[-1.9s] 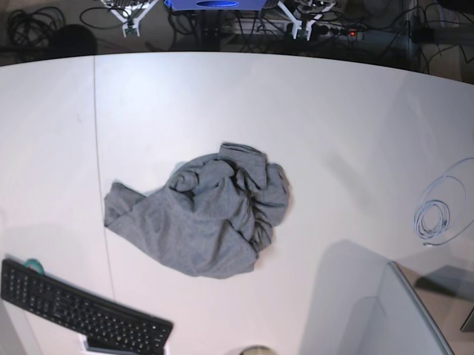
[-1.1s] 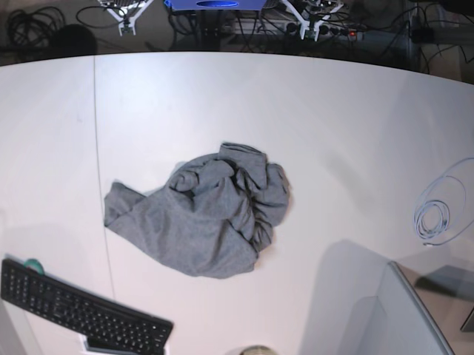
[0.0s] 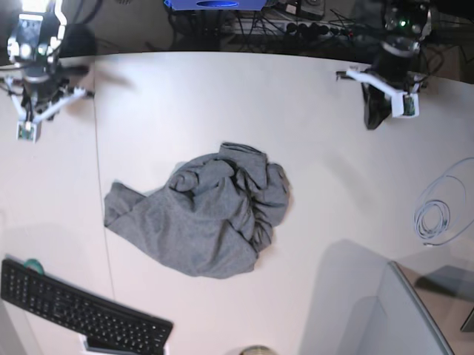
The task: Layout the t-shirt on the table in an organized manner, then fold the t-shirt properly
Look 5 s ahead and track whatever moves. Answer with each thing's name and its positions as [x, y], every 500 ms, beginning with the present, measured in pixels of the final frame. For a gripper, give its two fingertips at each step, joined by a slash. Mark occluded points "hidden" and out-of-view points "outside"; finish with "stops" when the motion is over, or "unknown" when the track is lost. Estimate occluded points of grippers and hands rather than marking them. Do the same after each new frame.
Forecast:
grey t-shirt: [205, 213] [205, 213] [211, 201] [217, 190] [220, 179] [219, 169] [219, 169] [219, 169] [197, 162] [183, 157] [182, 156]
robot's left gripper: [369, 124]/[369, 124] [288, 176]/[288, 176] [253, 173]/[247, 172] [281, 157]/[280, 157] [343, 164]/[342, 164] [387, 142]/[376, 143] [411, 125]/[401, 127] [406, 120]/[398, 122] [408, 110]/[385, 115] [331, 155]/[304, 152] [329, 166]/[304, 168]
robot's right gripper: [49, 120]/[49, 120] [101, 193]/[70, 191] [112, 204]/[85, 201] [109, 200]/[108, 200] [75, 212]/[74, 212] [94, 191]/[55, 198] [159, 150]/[127, 150] [162, 144]/[154, 144] [111, 143]/[109, 144] [82, 131]/[80, 131] [83, 128]/[81, 128]

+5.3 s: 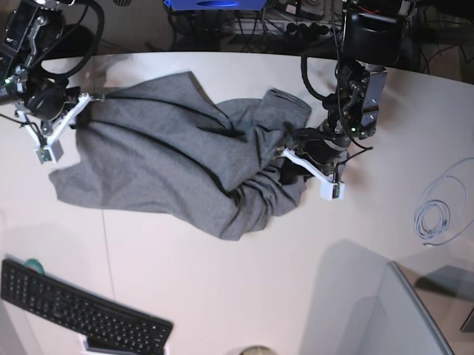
grey t-shirt: [181, 156] [206, 154] [227, 151] [237, 149] [228, 152] [199, 161] [170, 170] [164, 172] stops
robot's left gripper: [295, 180]/[286, 181] [351, 189]/[350, 189] [371, 129]/[370, 129] [423, 111]/[400, 114] [399, 174]/[391, 174] [319, 201]/[319, 201] [321, 193]/[321, 193] [361, 153]/[361, 153] [319, 122]/[307, 116] [286, 85]/[272, 76] [302, 106]/[300, 105]
robot's right gripper: [83, 128]/[81, 128] [51, 177]/[49, 177] [106, 243]/[104, 243] [130, 283]/[102, 284] [138, 167]/[137, 167] [101, 182]/[101, 182] [55, 246]/[54, 246] [124, 139]/[98, 142] [130, 101]/[104, 104] [155, 83]/[131, 87] [139, 96]/[138, 97]

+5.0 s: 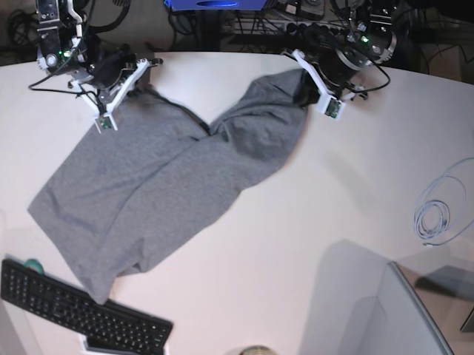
grey t-shirt: [167, 175] [181, 182] [185, 206] [183, 206] [183, 205] [183, 203] [182, 200] [181, 197] [181, 197] [193, 199] [227, 207]
robot's left gripper: [302, 106]/[300, 105] [364, 209]/[362, 208] [299, 235]/[297, 235] [406, 206]/[369, 206] [438, 119]/[404, 122] [433, 121]/[399, 125] [352, 165]/[315, 156] [333, 178]/[298, 176] [331, 207]/[300, 212] [322, 229]/[320, 229] [407, 254]/[405, 254]
robot's right gripper: [139, 96]/[138, 97] [107, 156]/[106, 156] [98, 217]/[77, 218] [178, 160]/[151, 178] [219, 136]/[199, 159] [227, 153]/[219, 162] [219, 146]/[218, 147] [215, 140]/[214, 141] [215, 140]/[214, 141] [220, 137]/[219, 138] [254, 160]/[253, 161]

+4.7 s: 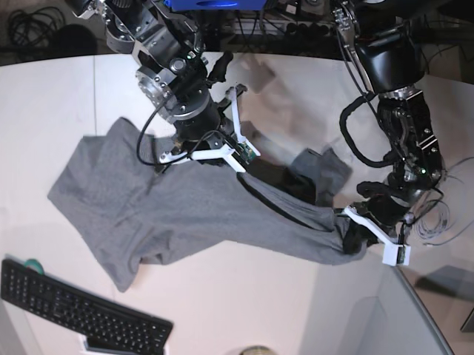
grey t-shirt: [200, 200] [245, 213] [290, 226] [195, 206] [156, 199] [155, 200] [155, 200] [154, 200] [154, 200] [174, 201] [193, 202]
robot's left gripper: [349, 248]/[348, 248] [447, 276]/[445, 276] outside [191, 347]/[164, 335] [236, 310]/[189, 304] [291, 230]/[247, 222] [336, 146]/[293, 146] [310, 137]/[270, 136] [249, 142]/[208, 134] [280, 174]/[279, 174] [325, 237]/[324, 237]
robot's right gripper: [225, 165]/[224, 166] [291, 139]/[291, 141] [215, 205]/[214, 206] [49, 196]/[48, 197] [47, 186]/[26, 187] [36, 192]/[4, 184] [79, 137]/[54, 125] [97, 144]/[74, 133] [94, 132]/[93, 132] [106, 141]/[106, 141] [87, 182]/[86, 182]

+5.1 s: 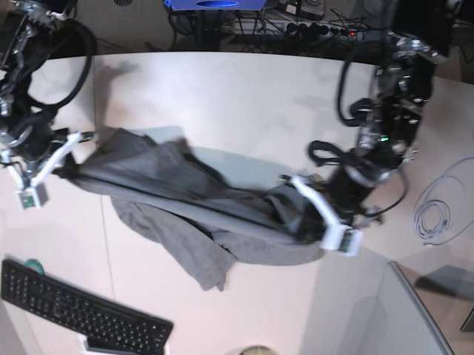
grey t-shirt: [196, 203] [195, 197] [197, 193] [197, 192] [197, 192] [197, 193] [202, 192] [214, 191] [265, 190] [284, 190] [287, 188]
robot's left gripper: [294, 241]/[292, 240] [223, 161]/[222, 160] [236, 138]/[208, 119] [320, 145]/[292, 136] [326, 162]/[303, 161] [302, 175]/[280, 174] [280, 179]/[269, 179] [339, 192]/[337, 192] [374, 221]/[372, 221] [374, 161]/[372, 161] [370, 144]/[367, 143]
robot's right gripper: [66, 178]/[65, 178] [65, 142]/[64, 142] [67, 131]/[66, 131] [66, 131]/[66, 131] [67, 132]/[66, 132] [66, 132]/[66, 132] [66, 132]/[66, 132] [66, 153]/[65, 153] [51, 163]/[50, 163] [159, 173]/[144, 180] [219, 159]/[195, 173]

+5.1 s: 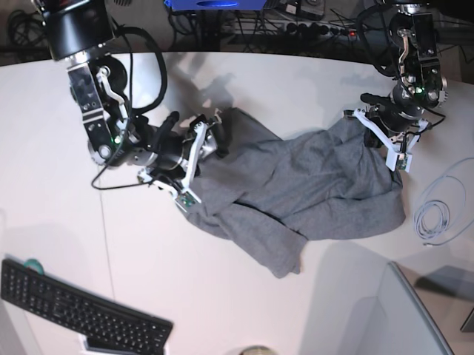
grey t-shirt: [287, 188] [287, 188] [261, 188] [226, 170] [204, 211] [111, 329] [136, 272] [160, 215] [170, 192] stops
robot's left gripper: [370, 144]/[368, 143] [370, 144]/[367, 143] [374, 166]/[371, 166] [356, 153]/[354, 152] [322, 240]/[320, 238] outside [286, 215]/[283, 213] [302, 154]/[299, 153] [329, 176]/[291, 160] [268, 235]/[250, 222] [257, 230]/[234, 212]
robot's right gripper: [225, 160]/[200, 175] [232, 165]/[215, 173] [163, 172]/[162, 172] [94, 128]/[93, 128] [77, 226]/[76, 226] outside [34, 206]/[33, 206] [62, 133]/[62, 133] [66, 131]/[65, 131] [82, 130]/[81, 130] [87, 129]/[87, 130]

